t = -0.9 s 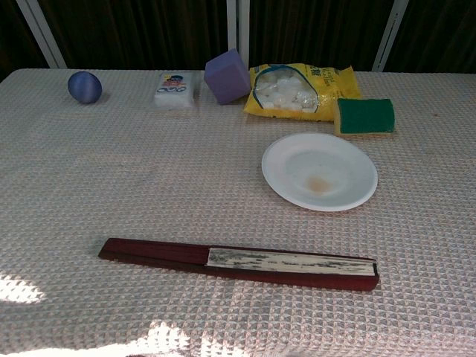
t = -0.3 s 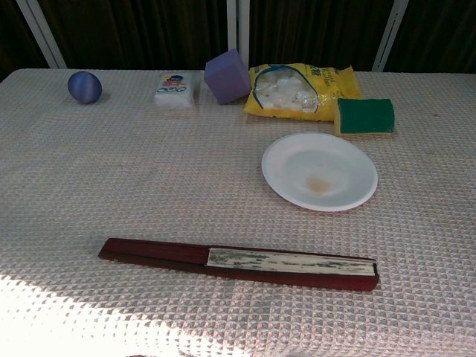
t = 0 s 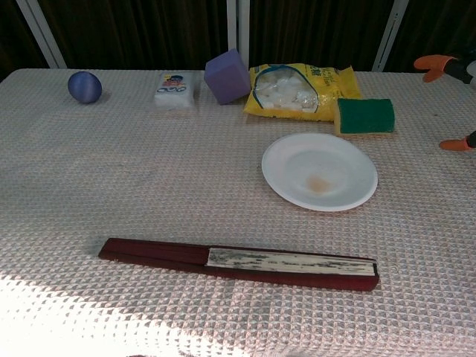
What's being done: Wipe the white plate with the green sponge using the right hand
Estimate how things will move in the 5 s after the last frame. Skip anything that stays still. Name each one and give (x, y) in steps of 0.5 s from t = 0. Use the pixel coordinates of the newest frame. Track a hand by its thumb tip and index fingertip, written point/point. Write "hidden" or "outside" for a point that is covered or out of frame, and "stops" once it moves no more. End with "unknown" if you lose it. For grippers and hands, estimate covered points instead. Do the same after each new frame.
green and yellow sponge: (364, 118) (364, 118) (364, 118) (364, 118) (367, 119) (380, 117) (357, 146) (340, 158) (338, 155) (331, 164) (326, 164)
right robot hand: (440, 145)/(415, 64) (400, 141)/(377, 84) (379, 138)/(360, 97) (376, 134)/(360, 99) (377, 131)/(363, 105) (391, 126)/(375, 103) (371, 152)/(350, 132) (355, 160)/(332, 142) (352, 158)/(330, 140) (346, 166)/(324, 150) (340, 168)/(319, 150)

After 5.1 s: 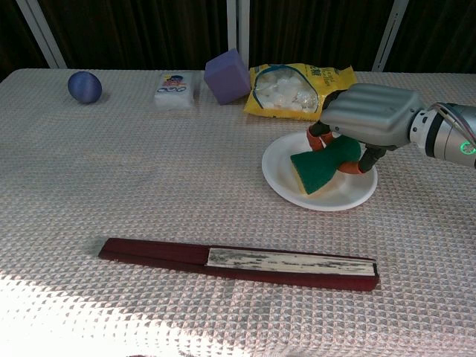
green and yellow sponge: (325, 164) (330, 156) (325, 161) (336, 154) (344, 152) (346, 152) (355, 138) (418, 132) (398, 135) stops
right robot hand: (338, 168)/(318, 150) (342, 157)/(323, 141) (336, 163)/(318, 147) (347, 158)/(328, 139) (355, 156)/(334, 137) (358, 156)/(336, 137) (367, 141)/(347, 122) (426, 141)/(411, 118) (411, 145)/(375, 100) (429, 132)/(391, 77) outside

